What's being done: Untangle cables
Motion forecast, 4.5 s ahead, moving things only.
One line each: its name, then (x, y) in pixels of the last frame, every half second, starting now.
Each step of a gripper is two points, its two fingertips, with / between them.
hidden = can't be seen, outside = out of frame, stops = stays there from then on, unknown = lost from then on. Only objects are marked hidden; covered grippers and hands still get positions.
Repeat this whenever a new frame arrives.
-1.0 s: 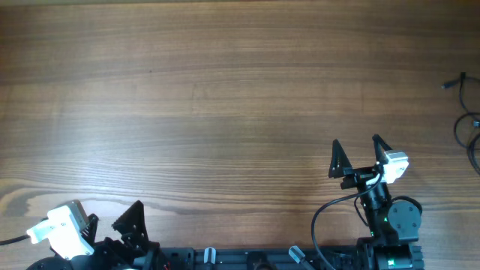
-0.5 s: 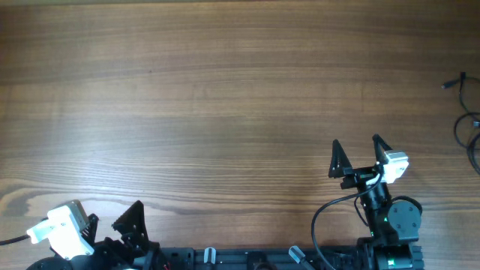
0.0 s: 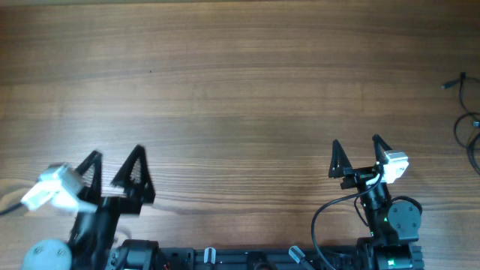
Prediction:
robot's left gripper: (100, 147)/(140, 143) (124, 132)/(153, 135) (118, 145)/(142, 133) (131, 144)/(171, 144) stops

